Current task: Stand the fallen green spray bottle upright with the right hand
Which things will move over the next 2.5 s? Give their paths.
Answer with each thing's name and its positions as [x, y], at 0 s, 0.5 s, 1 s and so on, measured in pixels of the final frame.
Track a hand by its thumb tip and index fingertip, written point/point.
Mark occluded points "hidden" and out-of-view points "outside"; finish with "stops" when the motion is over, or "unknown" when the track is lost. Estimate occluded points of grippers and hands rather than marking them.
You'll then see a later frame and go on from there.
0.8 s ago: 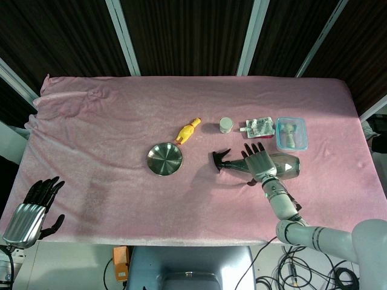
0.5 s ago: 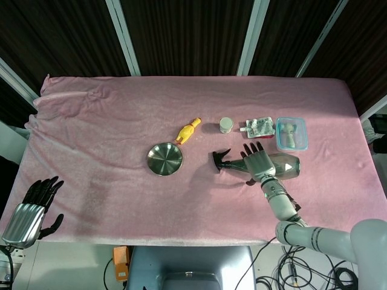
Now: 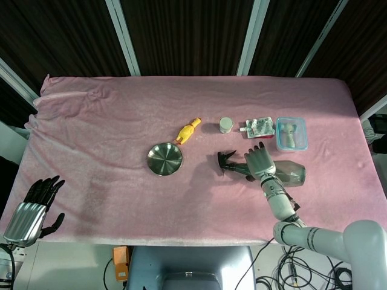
green spray bottle: [271, 172] [254, 165] [241, 160] [247, 164] [252, 162] [258, 160]
right robot hand: [247, 177]/[246, 155] [237, 170]/[240, 151] [231, 164]/[238, 149] [238, 169]/[244, 152] [247, 166]/[251, 148] [253, 167]/[258, 140]

